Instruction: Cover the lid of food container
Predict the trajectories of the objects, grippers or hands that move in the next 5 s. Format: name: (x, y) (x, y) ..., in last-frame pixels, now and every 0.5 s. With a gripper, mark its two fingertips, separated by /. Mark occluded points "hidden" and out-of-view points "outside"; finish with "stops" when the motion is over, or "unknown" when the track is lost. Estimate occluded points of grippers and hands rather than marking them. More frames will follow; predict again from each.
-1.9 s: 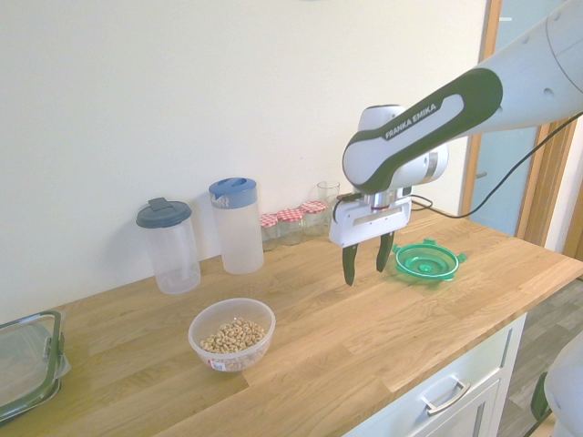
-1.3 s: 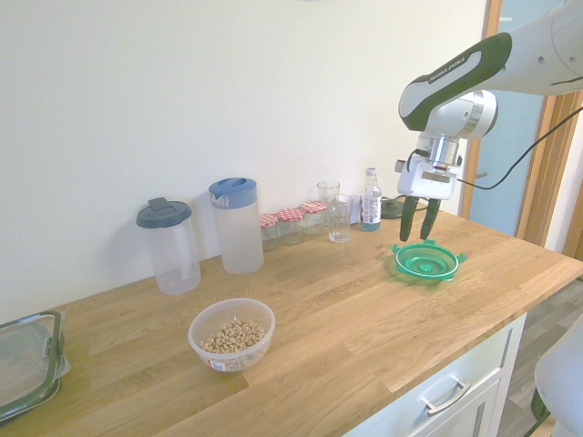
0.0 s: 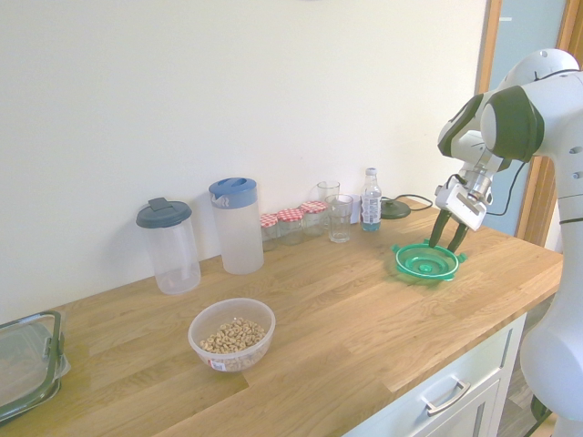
green plastic container lid: (427, 260) (427, 260) (427, 260) (427, 260) (425, 261) (423, 263) (411, 230) (379, 218) (348, 210) (324, 218) (302, 233)
robot gripper: (431, 247)/(449, 254) (425, 247)/(441, 256) (430, 250)/(447, 256) (441, 256)/(455, 255) (440, 260)/(450, 257) (433, 262)/(438, 260) (422, 227)/(426, 225) (387, 209)/(391, 207) (353, 195)/(356, 191) (319, 204)/(322, 200) (288, 221)/(291, 217)

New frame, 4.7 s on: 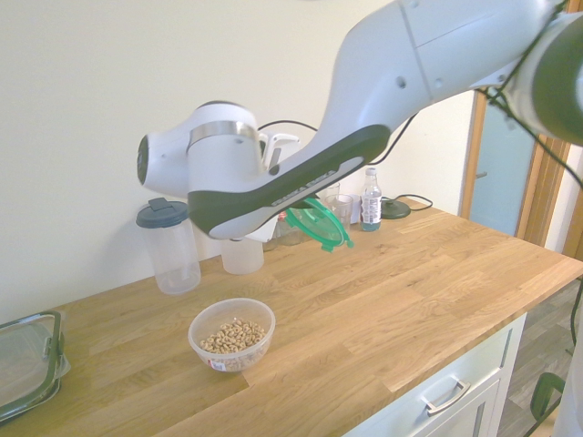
green plastic container lid: (316, 221) (287, 243) (254, 268) (250, 278) (247, 286) (242, 295) (236, 305) (232, 309) (230, 314) (230, 319) (230, 323)
robot gripper: (308, 207)/(311, 203) (273, 233)/(276, 228) (240, 263)/(242, 257) (233, 275)/(236, 269) (229, 286)/(232, 279) (225, 297)/(227, 291) (219, 309)/(221, 302) (215, 321)/(221, 300) (212, 343)/(226, 292) (218, 354)/(235, 297) (224, 365)/(244, 303)

